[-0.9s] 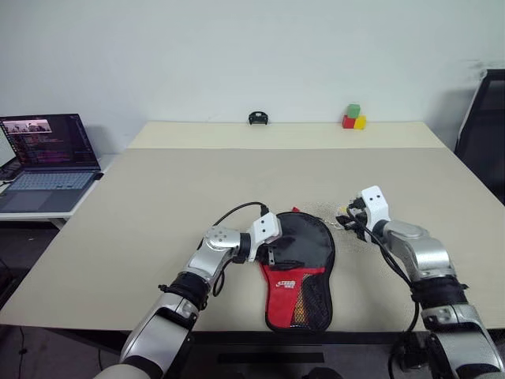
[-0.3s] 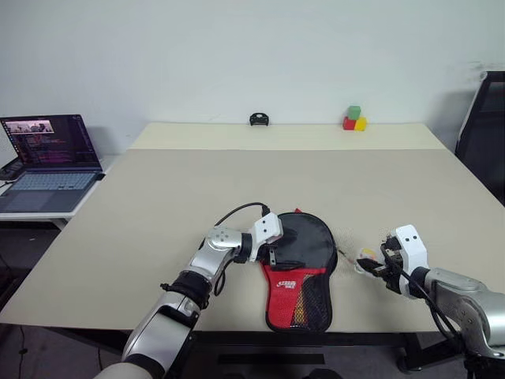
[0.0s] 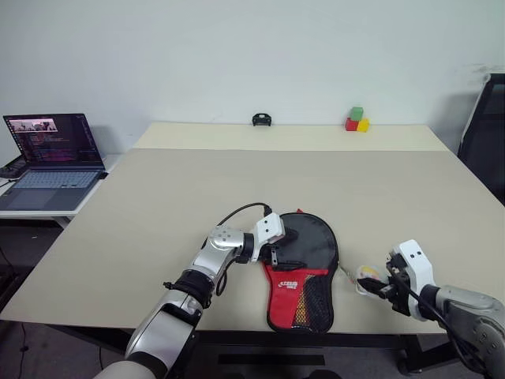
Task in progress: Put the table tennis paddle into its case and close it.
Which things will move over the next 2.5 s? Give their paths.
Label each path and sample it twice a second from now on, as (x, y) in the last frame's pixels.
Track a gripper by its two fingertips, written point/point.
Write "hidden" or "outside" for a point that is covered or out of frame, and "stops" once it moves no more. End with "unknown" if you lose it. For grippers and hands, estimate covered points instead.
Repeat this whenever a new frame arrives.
white and yellow zipper charm: (371, 281) (370, 306) (370, 351) (353, 362) (329, 356) (324, 354)
red and black paddle case: (301, 270) (307, 273) (309, 275) stops
left gripper: (307, 264)/(305, 266) (313, 268)/(311, 270) (315, 269)/(312, 272) (317, 269)/(314, 272) stops
right gripper: (357, 280)/(361, 277) (353, 309)/(358, 306) (353, 355)/(357, 351) (337, 370)/(342, 365) (329, 377)/(338, 350) (348, 297)/(360, 272)

